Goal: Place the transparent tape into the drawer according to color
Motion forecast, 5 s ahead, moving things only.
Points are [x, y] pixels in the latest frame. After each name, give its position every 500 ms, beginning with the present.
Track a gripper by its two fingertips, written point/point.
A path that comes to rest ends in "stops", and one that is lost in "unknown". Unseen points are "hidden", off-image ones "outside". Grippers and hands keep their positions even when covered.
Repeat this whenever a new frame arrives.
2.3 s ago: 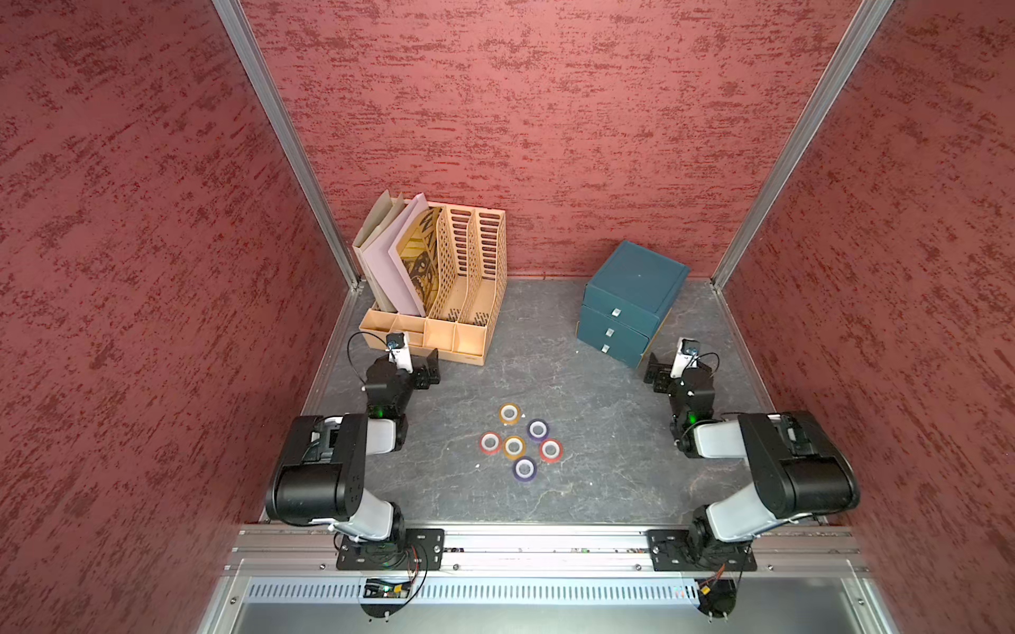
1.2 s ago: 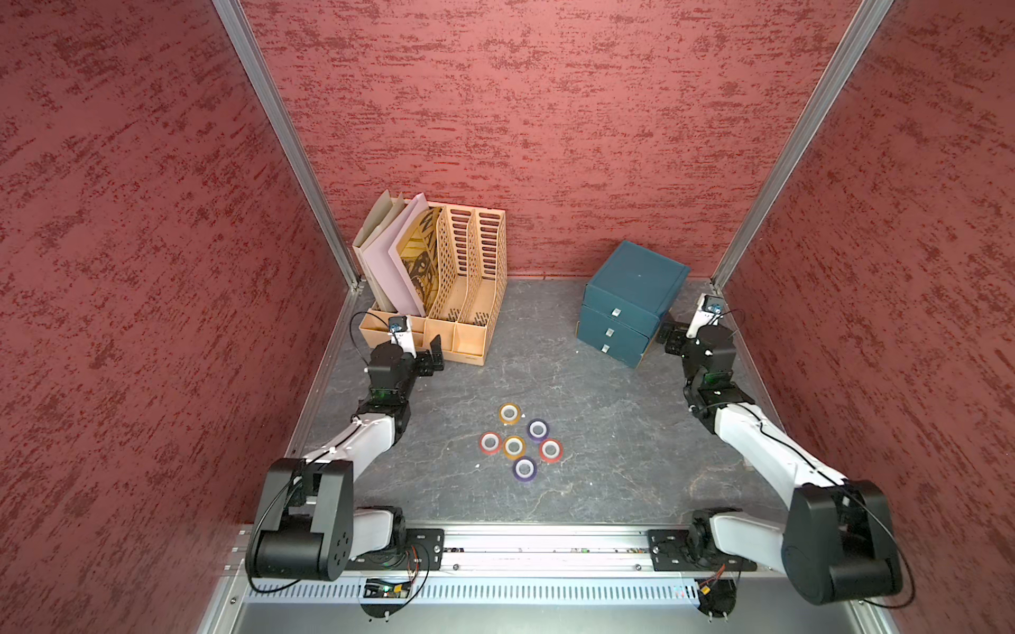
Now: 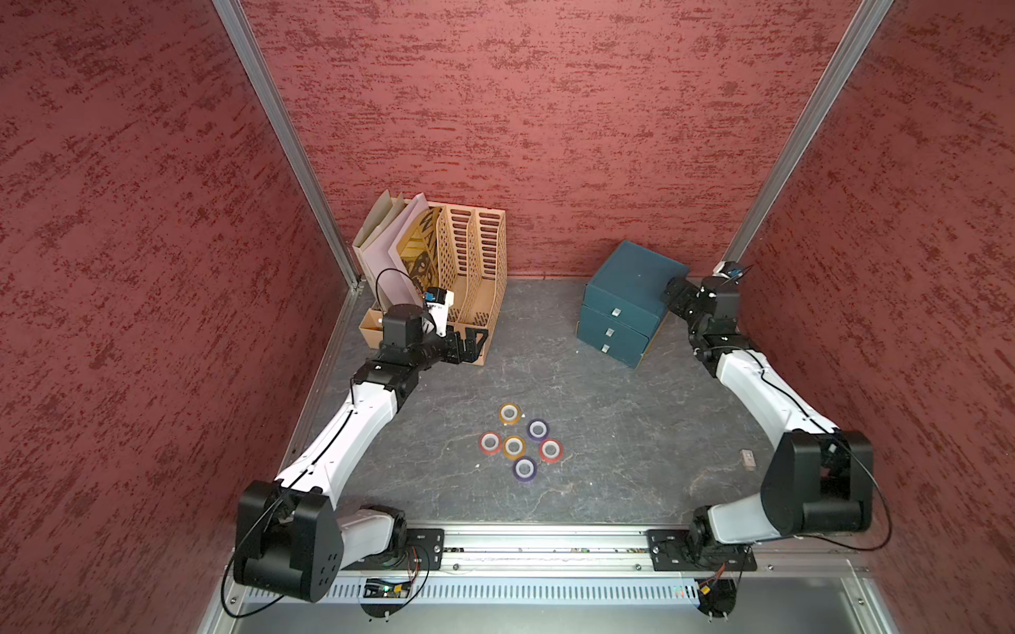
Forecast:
teal drawer cabinet: [631, 303] [630, 303] [619, 304] [588, 306] [561, 308] [557, 309] [557, 309] [565, 311] stops
teal drawer with white tab: [620, 312] [620, 312] [611, 314] [584, 319] [561, 323] [557, 323] [557, 323] [569, 324] [577, 325] stops
teal drawer with white tab: [614, 331] [614, 331] [605, 333] [580, 338] [559, 343] [555, 344] [555, 344] [566, 345] stops
robot's left gripper: [454, 329]/[487, 333] [458, 328]/[490, 334] [463, 329]/[494, 335] [468, 329]/[498, 336] [472, 329]/[502, 336] [508, 320]/[535, 330] [517, 314]/[544, 324] [538, 324]/[566, 337] [511, 279]/[542, 283] [521, 299]/[546, 297] [525, 300]/[545, 298]
robot's right gripper: [673, 280]/[706, 300] [651, 279]/[682, 295] [637, 284]/[666, 292] [607, 290]/[633, 290] [572, 292]/[596, 284] [594, 294]/[626, 288] [602, 312]/[636, 308] [594, 318]/[628, 315] [577, 341]/[609, 346] [575, 335]/[602, 344] [573, 329]/[591, 338]

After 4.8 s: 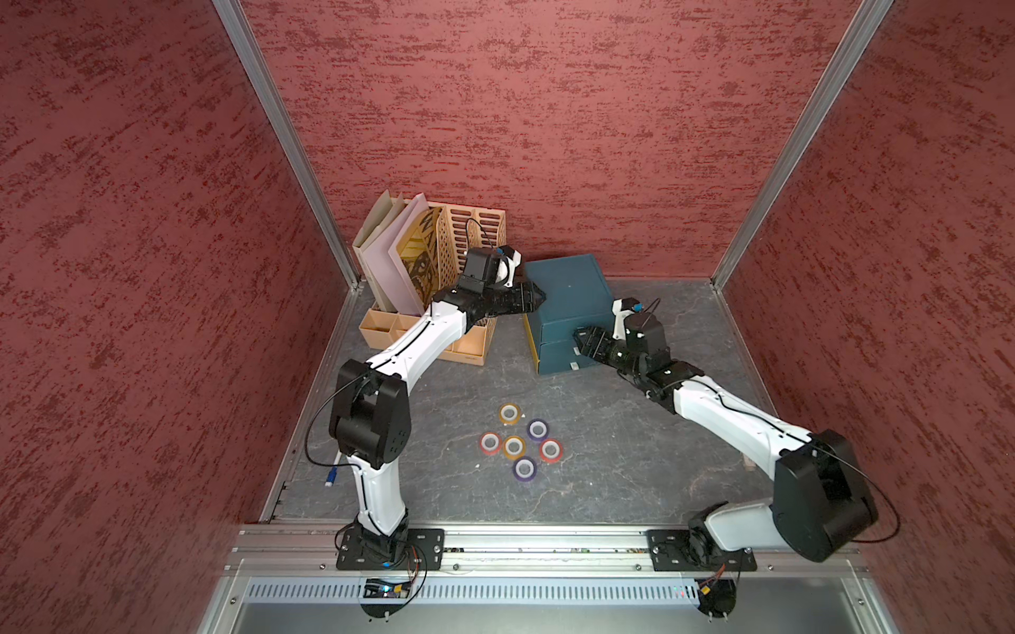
robot's left gripper: [524, 299]/[545, 297] [526, 299]/[545, 297] [526, 299]/[544, 297] [528, 299]/[544, 298] [530, 299]/[545, 298] [530, 299]/[545, 298] [530, 299]/[545, 298] [523, 304]/[548, 302] [498, 308]/[528, 307] [467, 365]/[497, 360] [461, 369]/[492, 363]
robot's right gripper: [574, 332]/[596, 341] [571, 331]/[583, 337] [573, 323]/[582, 328] [577, 325]/[579, 327] [580, 331]/[580, 331] [583, 350]/[583, 350] [586, 363]/[589, 365] [581, 372]/[600, 380] [558, 413]/[593, 409] [549, 456]/[583, 445] [551, 454]/[580, 445]

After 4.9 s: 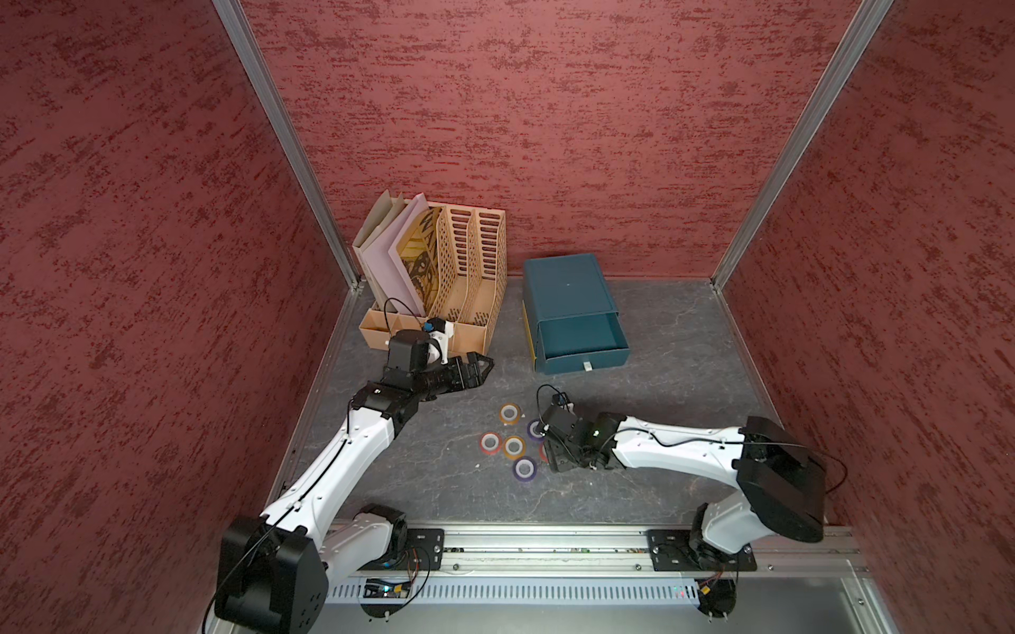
red tape roll: [550, 450] [550, 450] hidden hidden [556, 436] [569, 380] [594, 339] [599, 330] hidden [603, 350] [603, 350]
robot's left gripper: [462, 369]/[492, 363] [459, 371]/[490, 364] [458, 371]/[488, 364] [456, 376]/[487, 368] [455, 377]/[486, 370] [456, 384]/[487, 377] [468, 401]/[499, 396] [470, 409]/[502, 405] [468, 426]/[503, 423] [462, 438]/[496, 436] [467, 440]/[495, 442]
robot's right gripper: [551, 455]/[580, 446] [550, 453]/[577, 444] [557, 455]/[571, 450] [558, 454]/[564, 452] [560, 435]/[566, 434] [580, 378]/[587, 377] [605, 336]/[612, 336] [607, 324]/[624, 324] [585, 336]/[624, 336] [586, 371]/[625, 370] [596, 410]/[632, 410]

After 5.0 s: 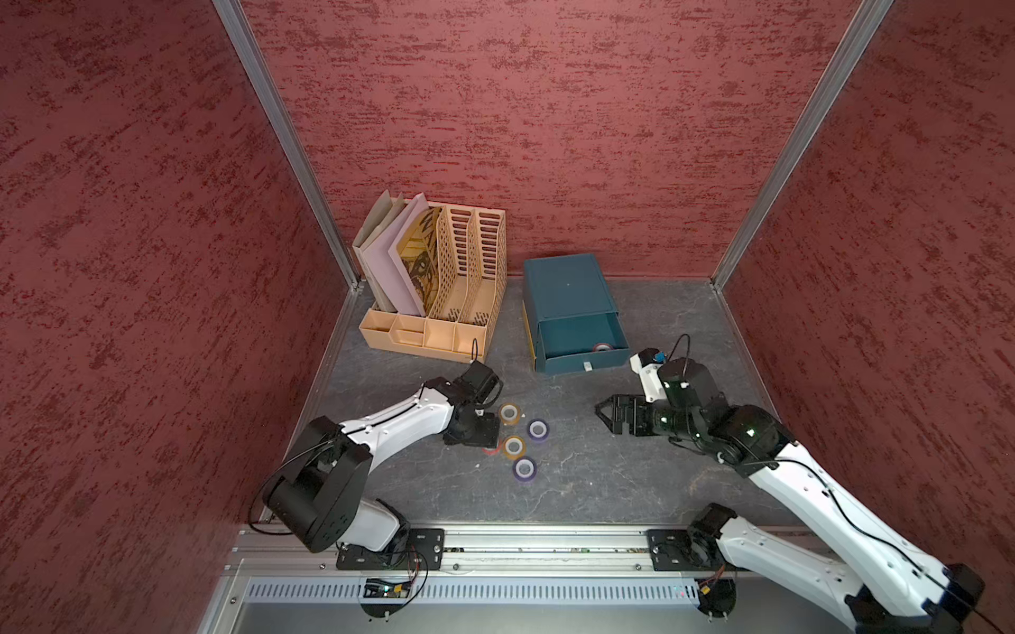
red tape roll: [490, 442] [490, 442] [489, 442] [487, 440] [490, 428] [511, 373] [548, 331] [566, 338] hidden hidden [566, 355]
robot's left gripper: [467, 440]/[495, 442] [466, 442]/[491, 446] [469, 440]/[487, 443] [477, 439]/[482, 440] [476, 432]/[482, 432] [493, 369]/[498, 369] [543, 326]/[548, 327] [554, 333]/[562, 335] [542, 319]/[579, 331] [516, 306]/[551, 305] [525, 306]/[547, 304]
robot's right gripper: [596, 410]/[632, 410] [596, 417]/[631, 418] [596, 417]/[631, 418] [596, 422]/[631, 424] [595, 426]/[630, 428] [595, 426]/[630, 429] [596, 424]/[630, 428] [597, 423]/[631, 427] [593, 419]/[628, 422] [579, 402]/[616, 397] [578, 393]/[617, 386]

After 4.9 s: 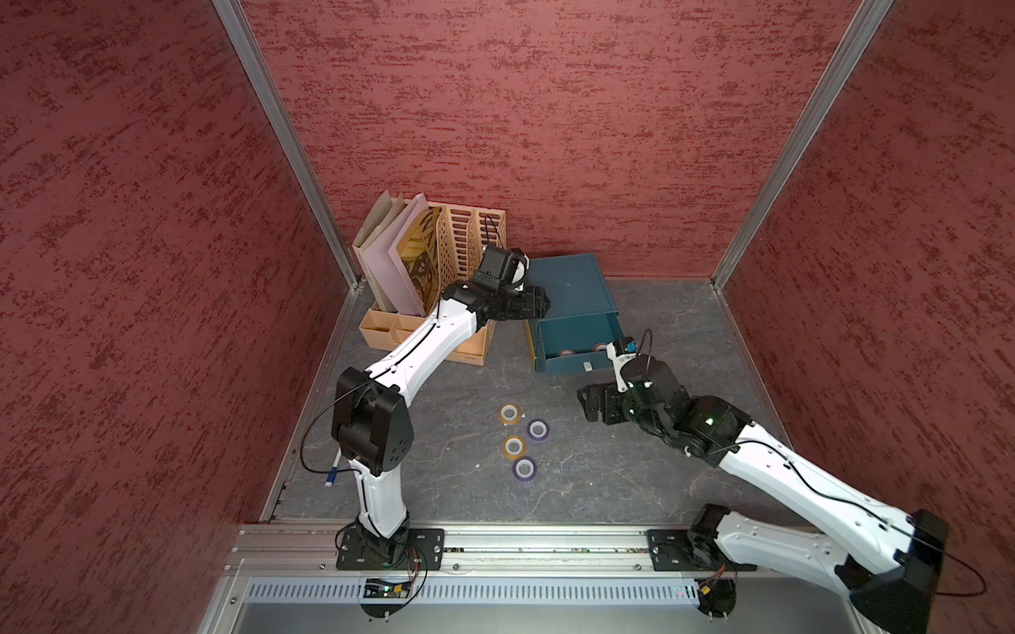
teal drawer with white tab: [580, 342] [580, 342] [580, 342] [580, 342] [580, 339] [579, 331] [577, 327] stops
robot's right gripper: [578, 394]/[617, 387] [571, 388]/[611, 380] [574, 375]/[602, 370] [570, 367]/[598, 363] [564, 359]/[593, 354] [558, 346]/[588, 342] [557, 332]/[587, 329] [555, 328]/[585, 325] [560, 345]/[592, 345] [565, 357]/[588, 368] [572, 348]/[584, 361]

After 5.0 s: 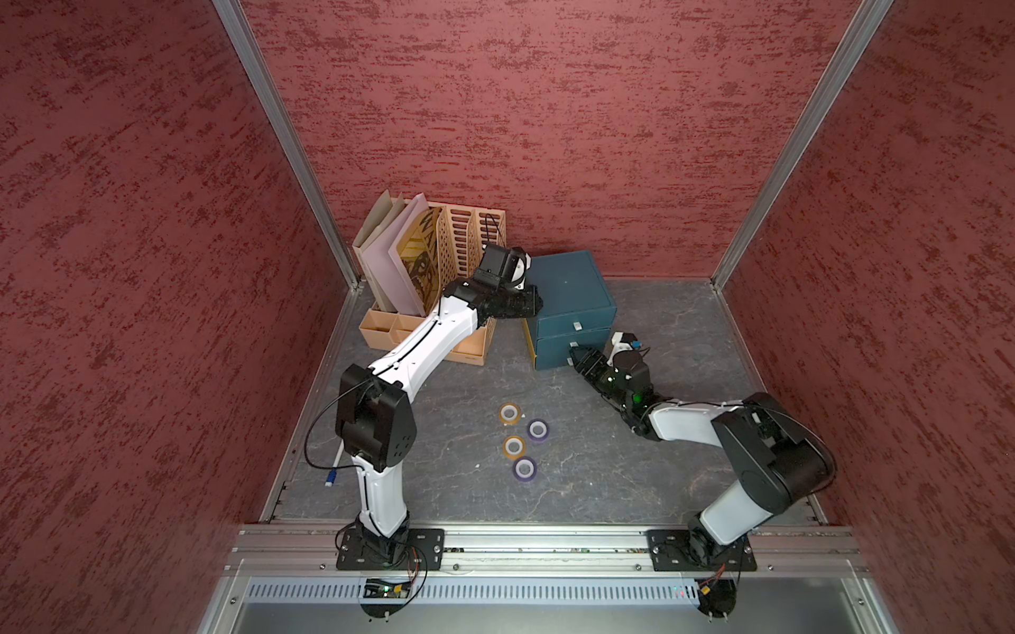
robot's left gripper: [532, 305]/[541, 304] [531, 304]/[540, 304] [531, 304]/[541, 304] [531, 304]/[541, 304] [531, 304]/[540, 304] [532, 305]/[541, 304] [531, 305]/[543, 305] [512, 313]/[546, 313] [496, 374]/[531, 374] [492, 400]/[517, 403] [495, 403]/[513, 407]
robot's right gripper: [572, 348]/[584, 361] [570, 343]/[578, 355] [573, 341]/[579, 350] [575, 341]/[575, 341] [579, 352]/[579, 353] [583, 375]/[584, 376] [580, 380]/[590, 392] [585, 385]/[607, 403] [587, 403]/[619, 412] [593, 414]/[627, 421] [595, 416]/[629, 423]

